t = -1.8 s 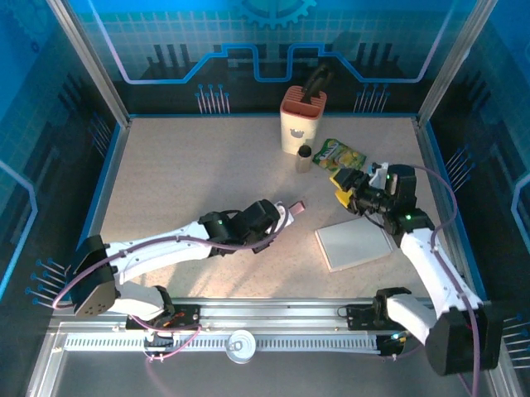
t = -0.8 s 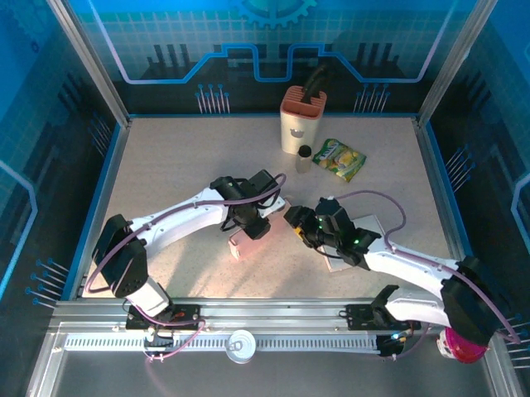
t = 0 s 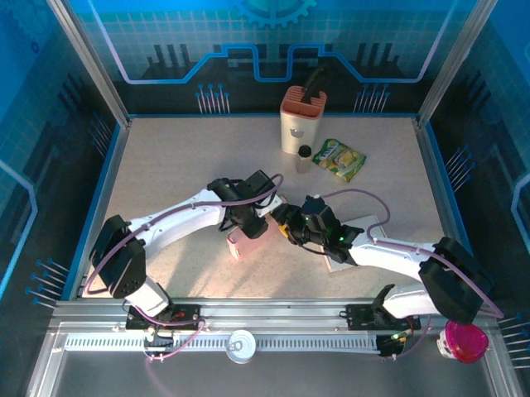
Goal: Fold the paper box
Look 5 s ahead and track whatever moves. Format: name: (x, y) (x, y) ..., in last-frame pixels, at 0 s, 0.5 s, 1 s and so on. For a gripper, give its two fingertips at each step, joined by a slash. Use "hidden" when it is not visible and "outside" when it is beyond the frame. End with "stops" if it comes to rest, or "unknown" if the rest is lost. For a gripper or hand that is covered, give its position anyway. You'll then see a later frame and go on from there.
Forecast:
robot's right gripper: (272, 213)/(280, 225) (274, 214)/(278, 221) (277, 213)/(285, 223) (268, 212)/(277, 223) (267, 211)/(272, 219) (269, 212)/(275, 220) (302, 180)/(313, 183) (284, 195)/(295, 189) (280, 198)/(289, 192) (281, 201)/(288, 196) (287, 201)/(291, 198)

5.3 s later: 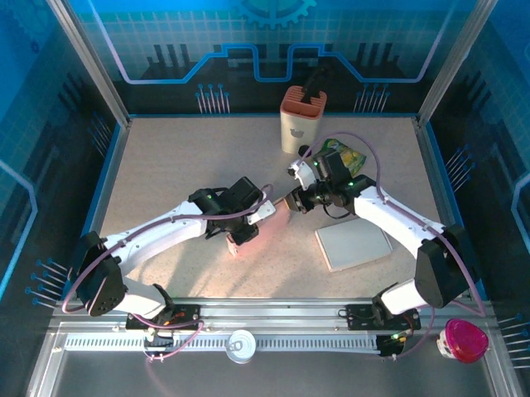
robot's left gripper: (248, 226)/(251, 232) (248, 226)/(251, 232) (247, 226)/(251, 232) (247, 225)/(251, 232) (241, 219)/(248, 229) (237, 212)/(247, 223) (210, 214)/(223, 219) (210, 225)/(219, 228) (215, 226)/(221, 228) (217, 226)/(219, 227) (220, 226)/(220, 226)

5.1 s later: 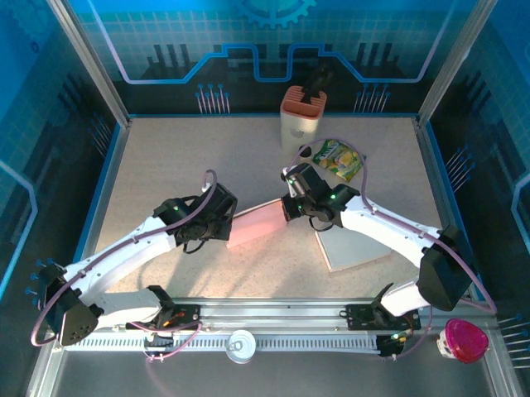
robot's right gripper: (288, 203)/(288, 203) (288, 203)/(288, 203) (288, 203)/(288, 203) (286, 203)/(286, 203) (286, 203)/(286, 203) (285, 203)/(285, 203) (285, 208)/(290, 207) (285, 207)/(300, 212) (276, 196)/(283, 215) (283, 198)/(285, 210) (283, 200)/(285, 209)

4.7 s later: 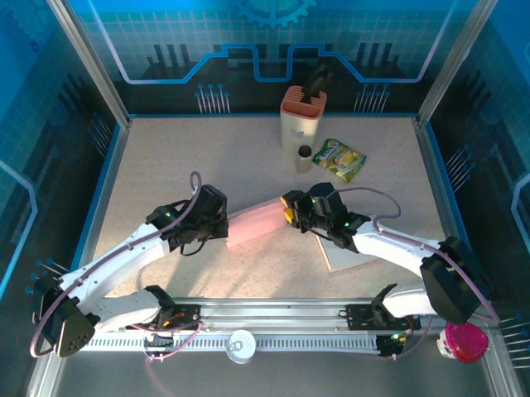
robot's left gripper: (220, 226)/(223, 226) (209, 222)/(222, 217) (213, 224)/(220, 220) (218, 224)/(220, 222) (219, 223)/(219, 223) (222, 225)/(222, 225) (237, 244)/(237, 244) (229, 251)/(234, 250) (190, 225)/(211, 210) (153, 214)/(182, 203) (163, 194)/(191, 192)
robot's right gripper: (283, 199)/(286, 210) (282, 199)/(285, 208) (282, 199)/(284, 209) (282, 201)/(285, 210) (283, 202)/(288, 213) (284, 203)/(287, 211) (294, 217)/(299, 224) (294, 230)/(304, 239) (347, 192)/(374, 203) (361, 206)/(391, 210) (353, 195)/(383, 195)

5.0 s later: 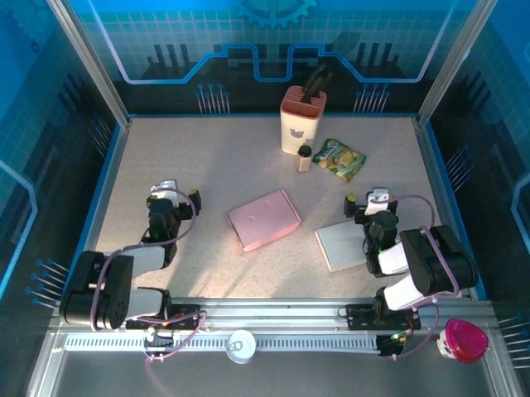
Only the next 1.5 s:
robot's right gripper: (353, 194)/(383, 195) (349, 188)/(378, 187) stops

